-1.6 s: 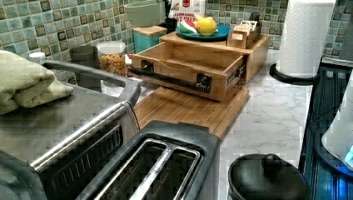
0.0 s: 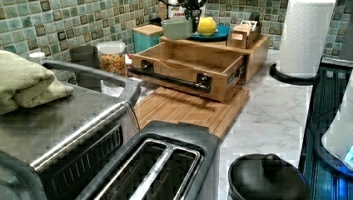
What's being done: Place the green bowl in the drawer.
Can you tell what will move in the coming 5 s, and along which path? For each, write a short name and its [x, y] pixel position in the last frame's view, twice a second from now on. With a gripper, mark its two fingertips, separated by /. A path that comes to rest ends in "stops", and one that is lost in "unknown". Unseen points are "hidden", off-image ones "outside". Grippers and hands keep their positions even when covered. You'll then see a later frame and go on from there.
green bowl: [178, 29] [188, 36] [189, 42] [187, 50] [187, 61] [189, 67] [192, 68] stops
black robot gripper: [192, 31]/[195, 31] [202, 40]/[205, 41] [202, 48]/[205, 49] [200, 55]/[203, 56] [200, 66]/[204, 67] [198, 69]/[210, 71] [194, 68]/[216, 71] [192, 67]/[217, 71] stops

